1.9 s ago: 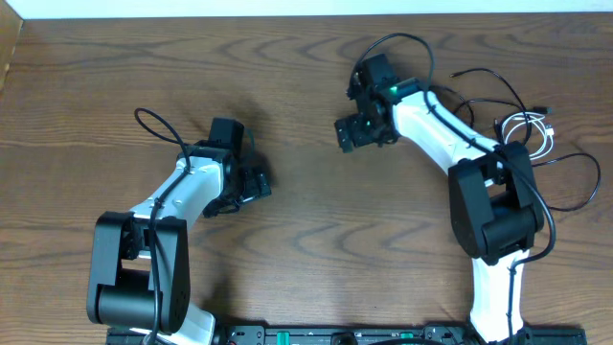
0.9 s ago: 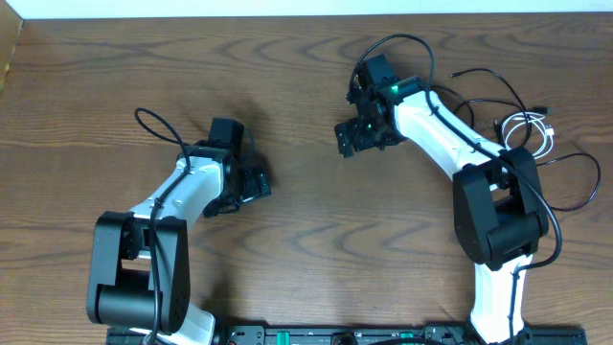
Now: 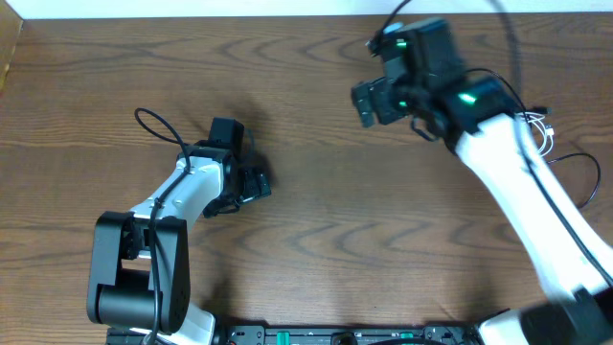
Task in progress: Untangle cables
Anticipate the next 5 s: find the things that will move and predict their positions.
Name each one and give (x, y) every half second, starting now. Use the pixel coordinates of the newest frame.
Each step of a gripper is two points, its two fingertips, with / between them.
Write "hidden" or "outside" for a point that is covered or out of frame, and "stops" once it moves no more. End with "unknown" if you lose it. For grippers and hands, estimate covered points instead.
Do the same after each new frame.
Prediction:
robot's left gripper: (222, 204)/(261, 191) (222, 204)/(261, 191) (222, 204)/(261, 191) (222, 204)/(261, 191) (222, 204)/(261, 191) (222, 204)/(261, 191) (222, 204)/(261, 191) (222, 204)/(261, 191) (222, 204)/(261, 191) (194, 172)/(238, 156) (156, 190)/(204, 169)
robot's right gripper: (355, 98)/(402, 77) (384, 93)/(443, 63) (415, 107)/(480, 71) (451, 143)/(520, 112) (459, 171)/(527, 142) (456, 197)/(519, 173) (438, 193)/(490, 181) (433, 200)/(483, 190) stops

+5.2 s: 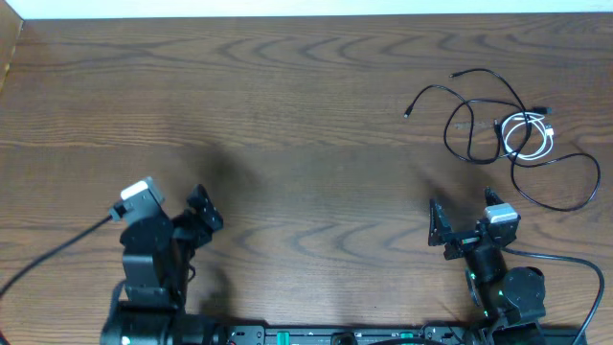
robot's left gripper: (155, 210)/(202, 188) (152, 222)/(194, 200) (129, 199)/(174, 181) (142, 188)/(185, 176) (166, 202)/(207, 187) stops

